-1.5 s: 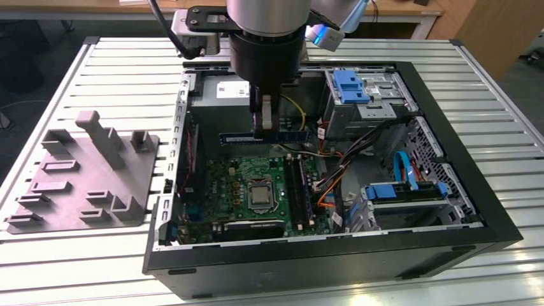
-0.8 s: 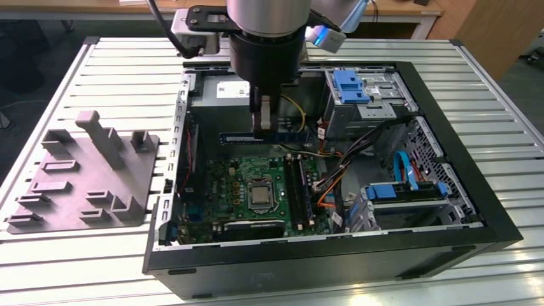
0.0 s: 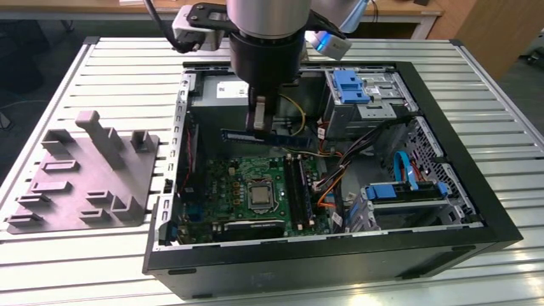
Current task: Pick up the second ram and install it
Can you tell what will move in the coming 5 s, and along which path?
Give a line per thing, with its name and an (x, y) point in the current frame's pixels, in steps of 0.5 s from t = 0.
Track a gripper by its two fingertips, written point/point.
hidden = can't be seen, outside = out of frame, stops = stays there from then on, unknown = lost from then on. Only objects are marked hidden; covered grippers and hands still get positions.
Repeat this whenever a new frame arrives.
blue RAM stick: (265, 139) (266, 139) (267, 140) (268, 141) (268, 142) (269, 143) (269, 145) (269, 146) stops

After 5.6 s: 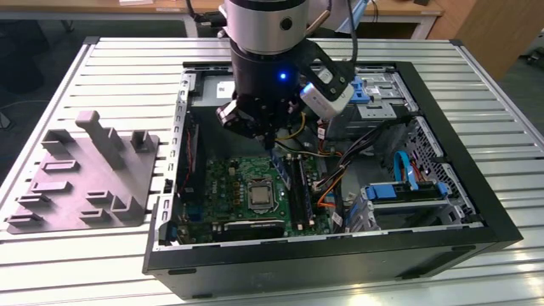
blue RAM stick: (269, 150) (269, 151) (269, 152) (268, 153) (268, 153) (272, 154) (275, 155) (279, 156) (281, 159) (283, 162) (286, 165)
gripper: (269, 148)/(269, 148) (270, 149)/(269, 149) (270, 150)/(269, 151) (270, 152)/(269, 152) (271, 153)/(270, 153) (271, 153)/(270, 154) (272, 154)/(271, 154) (280, 154)/(279, 154) (285, 156)/(284, 156) (285, 159)/(284, 159) (285, 162)/(285, 163)

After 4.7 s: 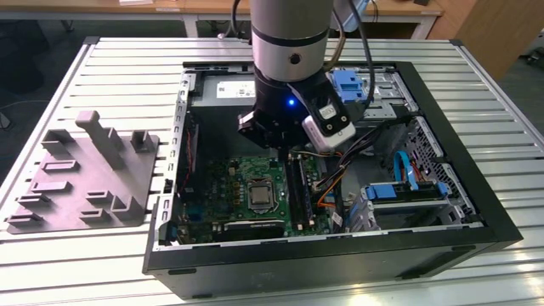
blue RAM stick: (284, 163) (287, 166) (290, 169) (293, 172) (295, 175) (296, 178) (297, 180) (296, 183) (296, 184) stops
gripper: (285, 161)/(284, 161) (287, 164)/(286, 164) (290, 166)/(289, 166) (294, 168)/(293, 168) (298, 170)/(297, 170) (299, 173)/(298, 173) (298, 176)/(298, 176) (298, 178)/(297, 178) stops

